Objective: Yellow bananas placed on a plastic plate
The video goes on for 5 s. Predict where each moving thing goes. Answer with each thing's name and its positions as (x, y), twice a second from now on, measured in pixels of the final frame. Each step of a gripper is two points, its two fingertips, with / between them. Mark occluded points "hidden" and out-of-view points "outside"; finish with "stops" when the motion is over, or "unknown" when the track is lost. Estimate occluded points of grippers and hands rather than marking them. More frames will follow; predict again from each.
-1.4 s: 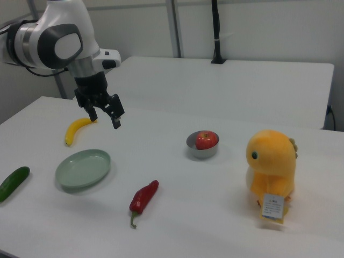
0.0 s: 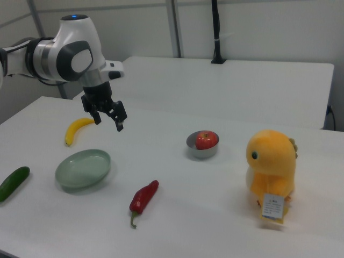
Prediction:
yellow banana: (76, 127) (76, 127) (76, 127) (77, 127) (79, 128) (81, 128) (86, 121) (86, 125) (82, 138) (77, 151) (78, 155)
gripper: (120, 129)/(100, 123) (96, 110)/(77, 105) (72, 114)/(53, 111) (79, 128)/(62, 126) (79, 133)/(62, 132) (76, 137)/(69, 137) (78, 133)/(72, 133) (87, 120)/(81, 119) (75, 132)/(69, 131) (68, 156)/(62, 155) (74, 156)/(59, 152)

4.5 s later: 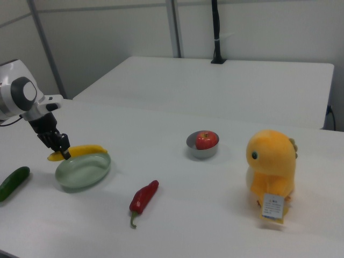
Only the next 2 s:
yellow banana: (77, 152) (78, 155) (79, 159) (80, 163) (80, 163)
gripper: (68, 157)/(62, 156) (74, 156)/(59, 152) (79, 144)/(62, 141) (106, 127)/(90, 118) (114, 135)/(97, 126)

